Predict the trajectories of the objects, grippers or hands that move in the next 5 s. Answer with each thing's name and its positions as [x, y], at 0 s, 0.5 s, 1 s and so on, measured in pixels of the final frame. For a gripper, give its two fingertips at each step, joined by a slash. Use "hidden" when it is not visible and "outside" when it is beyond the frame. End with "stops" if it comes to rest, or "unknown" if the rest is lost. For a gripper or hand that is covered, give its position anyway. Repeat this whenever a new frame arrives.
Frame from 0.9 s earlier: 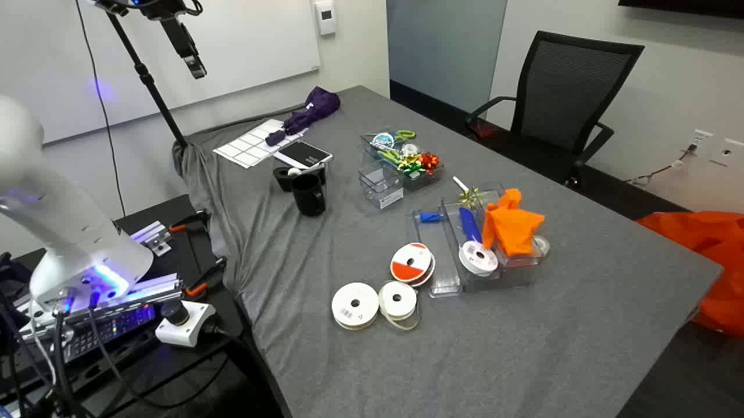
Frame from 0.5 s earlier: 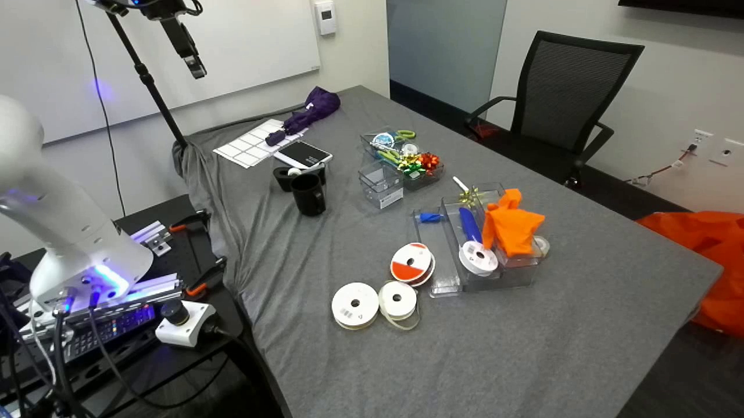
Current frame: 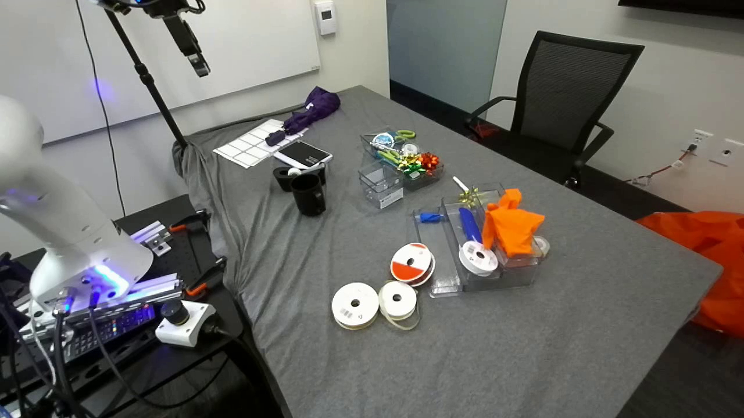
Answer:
gripper: [206, 72]/[207, 71] [245, 73]/[243, 71] [295, 88]/[285, 79] [311, 100]/[301, 86] [317, 102]/[307, 86] [353, 134]/[340, 112] [384, 159]/[377, 132] [411, 199]/[405, 175] [452, 193]/[429, 175] [468, 200]/[441, 178] [464, 201]/[440, 178]

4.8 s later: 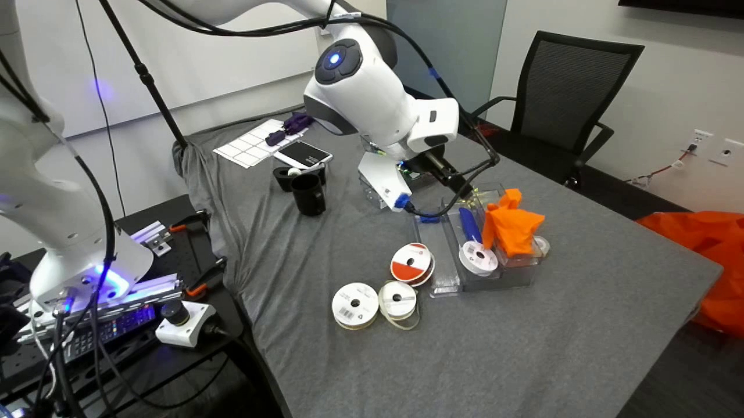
gripper: [467, 197]/[440, 176] [453, 223]/[436, 193] [428, 261]/[428, 230] [416, 262]/[419, 245] [423, 248]/[424, 248] [423, 256]/[423, 255] [423, 260]/[423, 259] [428, 255]/[428, 255] [432, 260]/[432, 260] [428, 263]/[428, 262] [419, 267]/[419, 267]

